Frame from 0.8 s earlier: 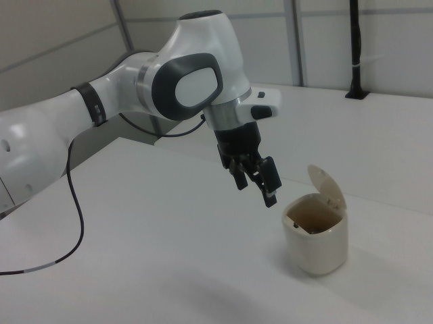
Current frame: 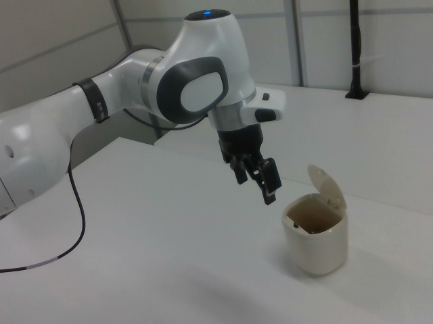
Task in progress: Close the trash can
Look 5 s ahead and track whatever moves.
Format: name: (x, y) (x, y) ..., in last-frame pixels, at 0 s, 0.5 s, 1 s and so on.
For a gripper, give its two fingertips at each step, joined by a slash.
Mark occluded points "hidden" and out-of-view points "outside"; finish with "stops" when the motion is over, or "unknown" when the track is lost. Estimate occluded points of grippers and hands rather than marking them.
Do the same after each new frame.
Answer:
cream trash can lid: (327, 188) (327, 188) (327, 188) (325, 193) (318, 205) (314, 212) stops
gripper: (272, 200)/(247, 182) (299, 163)/(287, 155) (321, 154)/(321, 154) (333, 168)/(332, 167) (321, 200)/(321, 200) (309, 215)/(308, 215) (304, 219)/(304, 219) (298, 207)/(298, 207) (289, 189)/(275, 181) (262, 207)/(234, 191) (258, 209)/(229, 195)

